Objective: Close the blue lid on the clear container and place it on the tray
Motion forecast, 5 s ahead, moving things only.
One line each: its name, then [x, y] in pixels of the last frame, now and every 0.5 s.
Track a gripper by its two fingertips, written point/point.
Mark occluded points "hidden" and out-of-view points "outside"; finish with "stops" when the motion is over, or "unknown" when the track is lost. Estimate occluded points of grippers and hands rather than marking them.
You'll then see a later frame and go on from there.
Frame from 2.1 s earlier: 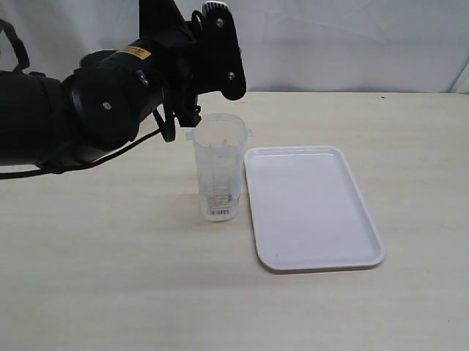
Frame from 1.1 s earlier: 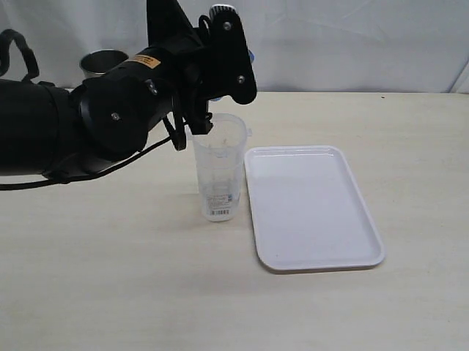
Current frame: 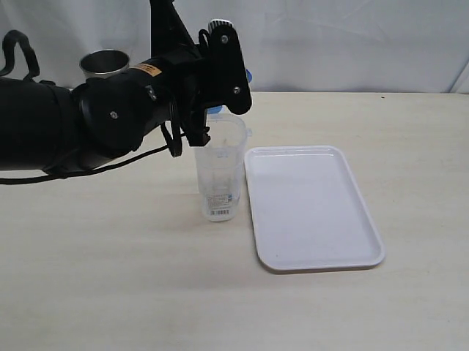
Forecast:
robot's left gripper: [216, 55]/[216, 57] [223, 56]/[224, 58] [220, 55]/[220, 57] [220, 61]/[220, 63] [224, 66]/[225, 68] [231, 69]/[231, 72] [229, 70]/[230, 73] [229, 68]/[230, 70] [230, 70]/[231, 72] [237, 75]/[237, 78] [237, 82]/[237, 84]

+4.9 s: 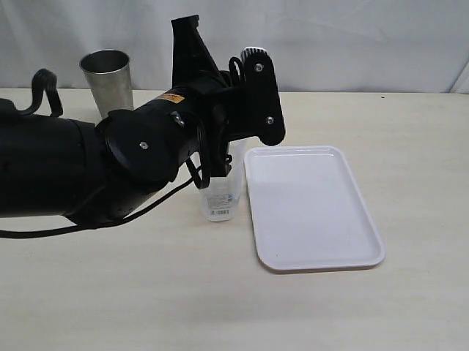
blue lid: hidden [226, 121] hidden [218, 106] [227, 101] [228, 106] [227, 112] [229, 124] [228, 125] [227, 126] [223, 125]
robot's left gripper: [233, 80]/[234, 82] [236, 98]/[237, 100] [229, 112]/[230, 114] [222, 92]/[222, 94] [232, 85]/[233, 87] [237, 90]/[237, 93] [233, 97]/[233, 100] [233, 114]/[233, 117] [239, 134]/[239, 136] [244, 148]/[244, 151] [242, 145]/[242, 147]

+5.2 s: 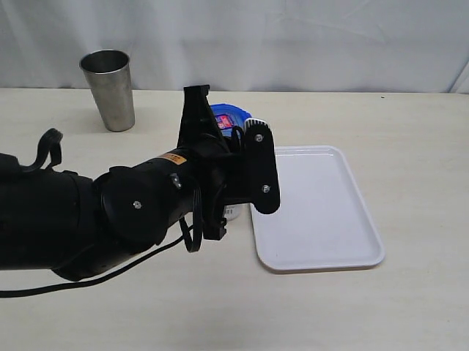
robot's left gripper: [238, 146]/[238, 149] [239, 148]/[239, 151] [240, 150]/[240, 152] [239, 140]/[241, 163] [231, 129]/[238, 172] [221, 136]/[232, 181] [216, 126]/[228, 172] [192, 130]/[211, 173] [153, 134]/[179, 173] [154, 142]/[154, 142] [129, 126]/[129, 126]

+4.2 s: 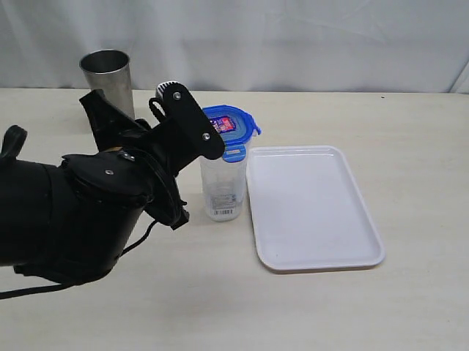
robot's left gripper: [145, 138]/[161, 160] [150, 137]/[150, 137] [124, 103]/[124, 103] [141, 106]/[141, 106] [172, 134]/[172, 134] [181, 146]/[181, 147] [180, 154]/[180, 154] [177, 158]/[177, 158] [185, 163]/[185, 163] stops
robot's right gripper: outside outside outside outside outside [385, 65]/[388, 65] [343, 89]/[345, 89] [289, 114]/[290, 113] [264, 109]/[265, 108] [262, 118]/[264, 116] [257, 129]/[259, 128]

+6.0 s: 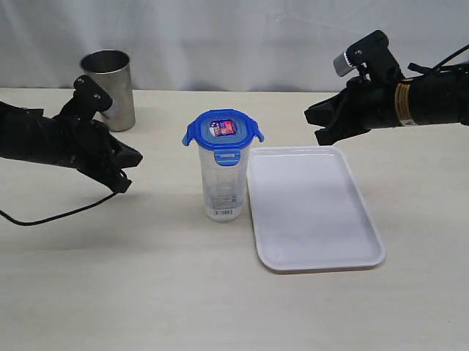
robot's left gripper: [141, 159]/[141, 159] [93, 129]/[93, 129] [29, 126]/[29, 126] [84, 98]/[84, 98] [134, 159]/[140, 170] [142, 150]/[164, 194] [177, 151]/[202, 198] [204, 156]/[227, 202] [219, 152]/[241, 198] [218, 145]/[243, 190] [219, 144]/[243, 189]

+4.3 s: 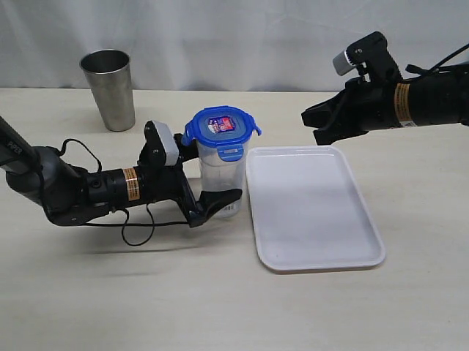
robot's left gripper: [217, 148]/[241, 193] [218, 144]/[243, 189] [218, 143]/[243, 188] [219, 144]/[244, 188] [221, 147]/[245, 193] [225, 153]/[242, 186] stops
robot's right gripper: [301, 120]/[303, 119] [301, 120]/[303, 119] [301, 120]/[303, 119] [301, 120]/[303, 119] [301, 120]/[303, 119] [301, 120]/[303, 119] [277, 102]/[292, 102] [280, 60]/[304, 57] [314, 79]/[339, 78] [241, 114]/[260, 118] [240, 130]/[258, 134]

